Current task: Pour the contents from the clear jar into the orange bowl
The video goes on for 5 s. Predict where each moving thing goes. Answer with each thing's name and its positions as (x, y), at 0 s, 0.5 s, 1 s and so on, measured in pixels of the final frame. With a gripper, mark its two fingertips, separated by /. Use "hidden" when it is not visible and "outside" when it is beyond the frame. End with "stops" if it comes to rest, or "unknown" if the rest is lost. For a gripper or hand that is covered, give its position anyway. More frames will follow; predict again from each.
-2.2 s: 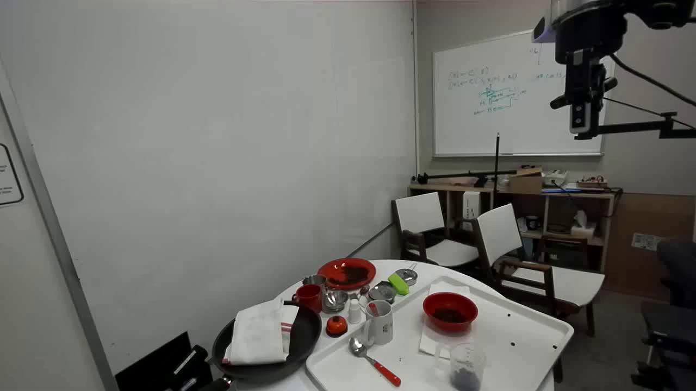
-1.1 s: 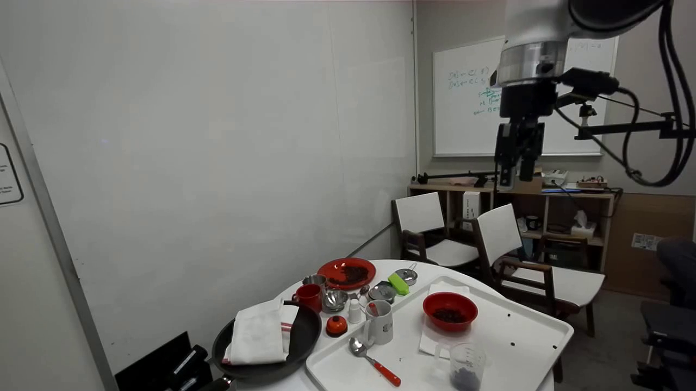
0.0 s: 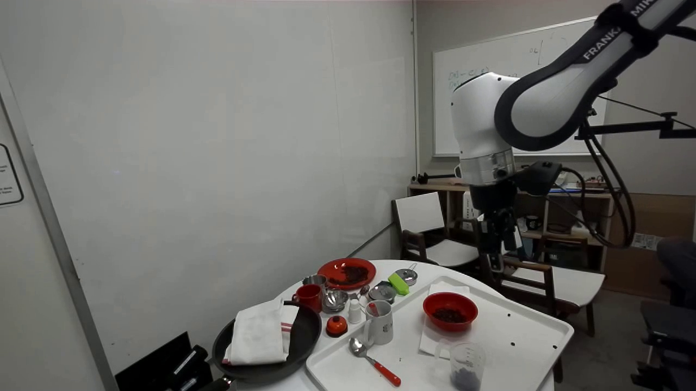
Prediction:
gripper: (509, 250)/(497, 270) (509, 251)/(499, 270) (495, 290)/(484, 311) (456, 299)/(439, 321) (456, 316)/(438, 340) (460, 323)/(443, 348) (457, 328)/(442, 353) (456, 329)/(442, 353) (453, 338)/(440, 361) (452, 350)/(447, 359) (452, 350)/(448, 358)

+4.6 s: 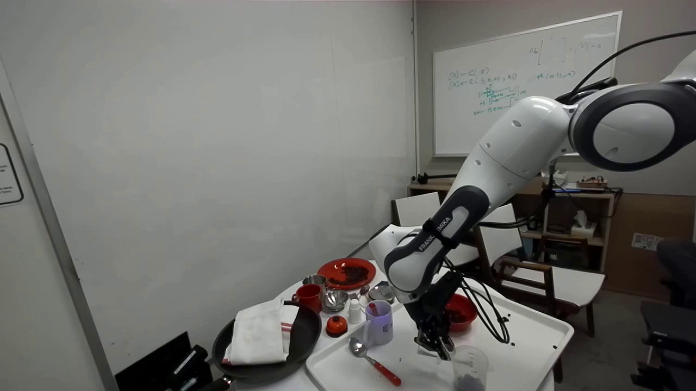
clear plastic measuring jar: (469, 370) (469, 367) (471, 338) (469, 321) (466, 304) (466, 288) (473, 275) (478, 263) (469, 255) (449, 255) (441, 259)
gripper: (452, 351)/(448, 358) (452, 349)/(447, 356) (454, 320)/(450, 326) (457, 299)/(451, 304) (463, 274)/(456, 278) (460, 271)/(451, 273) (465, 266)/(456, 267) (486, 247)/(477, 248) (483, 237)/(475, 237) (452, 242)/(444, 241) (447, 244)/(439, 244)

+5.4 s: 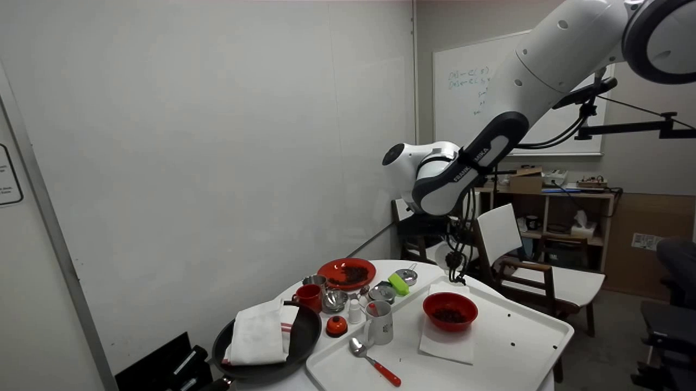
clear plastic measuring jar: (450, 256) (459, 255) (469, 253) (461, 248) (453, 241) (449, 242) (446, 248) stops
gripper: (456, 240)/(448, 240) (466, 235)/(459, 235) (472, 236)/(464, 235) (463, 235)/(455, 234) (453, 227)/(445, 226) (451, 232)/(443, 231) (451, 236)/(444, 236) (451, 231)/(444, 231) (451, 226)/(444, 226) stops

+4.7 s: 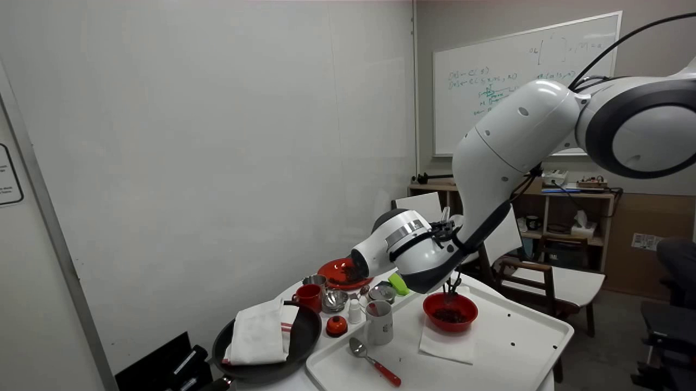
clear plastic measuring jar: (446, 247) (445, 249) (432, 256) (423, 271) (422, 292) (423, 315) (432, 338) (464, 362) (484, 379) (485, 383) (486, 386)
gripper: (451, 222)/(444, 222) (449, 223)/(442, 223) (441, 247)/(434, 248) (434, 262)/(426, 265) (426, 262)/(418, 266) (414, 284)/(406, 289) (414, 318)/(407, 324) (431, 349)/(426, 356) (482, 360)/(477, 373) (492, 347)/(481, 375) unknown

